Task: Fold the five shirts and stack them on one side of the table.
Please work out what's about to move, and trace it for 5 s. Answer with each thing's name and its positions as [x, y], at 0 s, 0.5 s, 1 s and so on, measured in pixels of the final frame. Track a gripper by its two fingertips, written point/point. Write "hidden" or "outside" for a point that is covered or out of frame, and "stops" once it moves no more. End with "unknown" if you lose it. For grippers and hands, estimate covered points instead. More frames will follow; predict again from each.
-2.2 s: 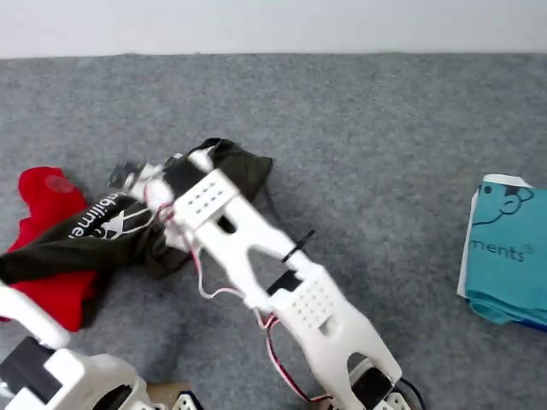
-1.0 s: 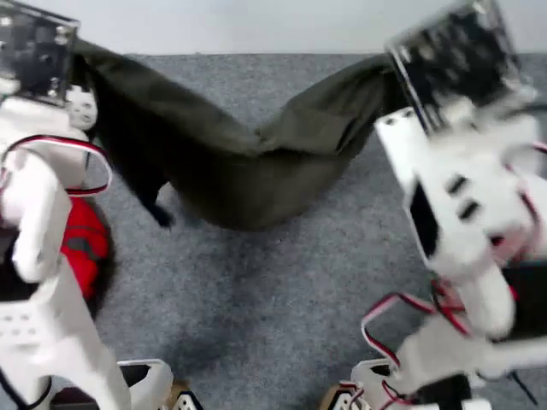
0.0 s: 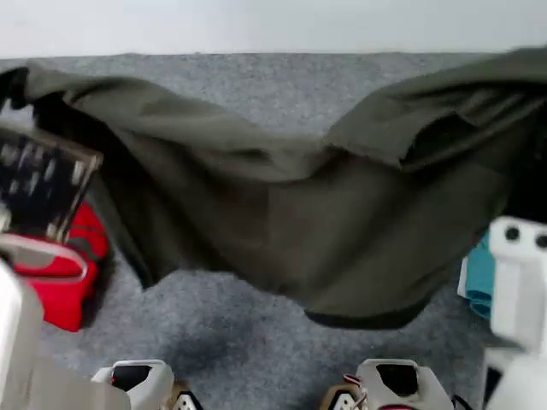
dark olive T-shirt: [295, 192] [291, 217] [288, 242] [282, 237] [276, 211] [276, 199] [280, 197] [280, 213] [278, 237] [281, 245] [282, 251]
left gripper: [25, 75]/[15, 73] [83, 119]/[74, 116] [142, 163]/[134, 158] [161, 156]/[154, 150] [154, 113]/[147, 108] [156, 100]/[149, 95] [163, 105]/[156, 100] [164, 134]/[157, 129] [161, 179]/[154, 175] [161, 227]/[154, 225] [160, 265]/[153, 264]
right gripper: outside outside [426, 114]/[435, 108] [420, 93]/[428, 87] [409, 58]/[417, 52] [406, 37]/[414, 32] [407, 26]/[415, 21] [397, 72]/[404, 67] [383, 153]/[390, 147] [386, 225]/[393, 220] [391, 285]/[397, 280]

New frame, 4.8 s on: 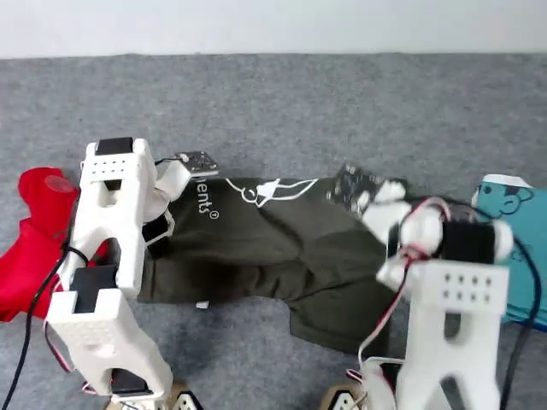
left gripper: [162, 256]/[155, 255] [155, 271]/[148, 270] [149, 276]/[137, 273] [140, 266]/[118, 258] [150, 237]/[129, 229] [164, 235]/[142, 229] [183, 240]/[164, 232] [217, 241]/[201, 228] [251, 248]/[239, 231] [289, 281]/[282, 261] [327, 314]/[324, 291]
right gripper: [388, 269]/[394, 264] [394, 296]/[399, 291] [393, 302]/[402, 295] [391, 296]/[408, 284] [382, 264]/[401, 254] [373, 240]/[393, 231] [391, 229]/[412, 222] [426, 222]/[446, 216] [453, 215]/[473, 210] outside outside

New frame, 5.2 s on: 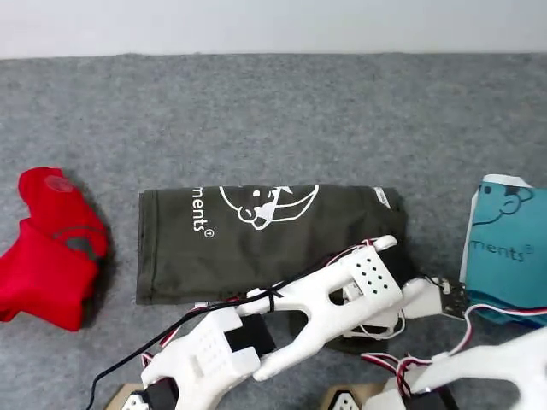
dark olive T-shirt: [281, 254] [281, 254] [280, 252] [279, 250] [270, 243] [266, 239] stops
left gripper: [343, 327]/[341, 303] [352, 335]/[350, 309] [354, 329]/[353, 321] [353, 315]/[352, 307] [346, 261]/[344, 254] [327, 230]/[321, 221] [312, 218]/[303, 205] [332, 247]/[324, 231] [321, 266]/[314, 249] [277, 238]/[265, 224] [228, 239]/[207, 230]

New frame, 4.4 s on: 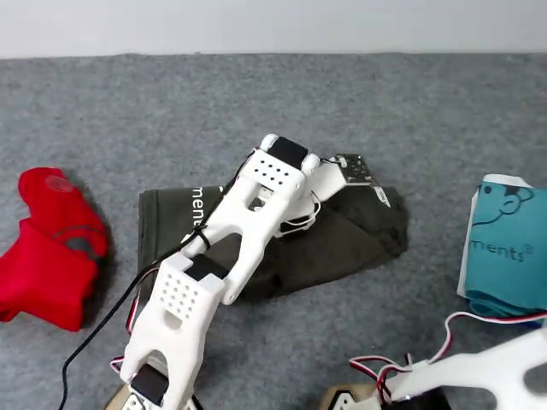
dark olive T-shirt: [266, 239] [266, 239] [266, 239] [266, 239] [265, 239] [265, 234] [281, 229] [315, 232] [319, 233] stops
left gripper: [286, 238]/[276, 223] [238, 239]/[219, 229] [189, 240]/[161, 235] [160, 244]/[129, 243] [154, 247]/[138, 245] [156, 229]/[148, 227] [203, 207]/[196, 203] [290, 215]/[284, 210] [319, 224]/[314, 218] [349, 233]/[344, 226] [315, 241]/[305, 228]

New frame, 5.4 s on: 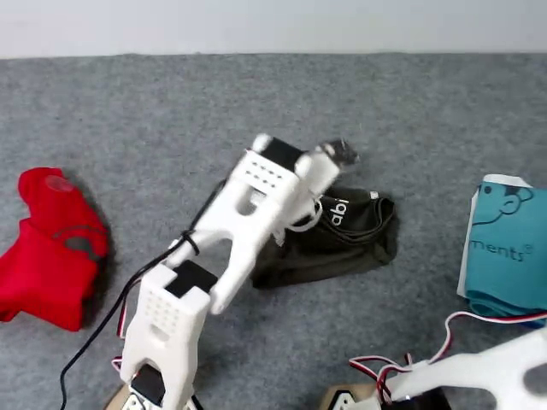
dark olive T-shirt: [323, 233] [326, 243] stops
left gripper: [288, 248]/[273, 230] [342, 295]/[337, 274] [307, 247]/[295, 229] [331, 268]/[321, 249] [355, 290]/[348, 269] [333, 265]/[323, 245] [346, 291]/[339, 271] [310, 259]/[299, 241] [245, 222]/[228, 208] [142, 237]/[120, 232] [98, 256]/[75, 257]
right gripper: outside outside outside outside outside outside outside outside outside [407, 251]/[433, 251] [379, 229]/[406, 227]

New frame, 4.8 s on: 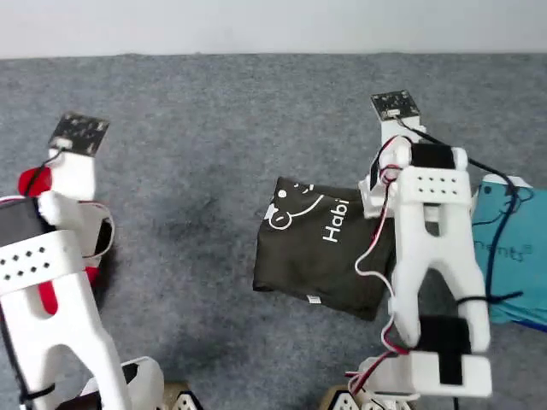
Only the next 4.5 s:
dark olive T-shirt: [326, 245] [326, 245] [326, 244] [331, 236] stops
right gripper: [378, 232]/[405, 230] [380, 225]/[408, 222] [381, 223]/[396, 221] [387, 202]/[395, 201] [385, 207]/[395, 204] [376, 232]/[390, 226] [373, 258]/[391, 250] [357, 273]/[373, 264] [314, 277]/[329, 266] [292, 252]/[307, 240]

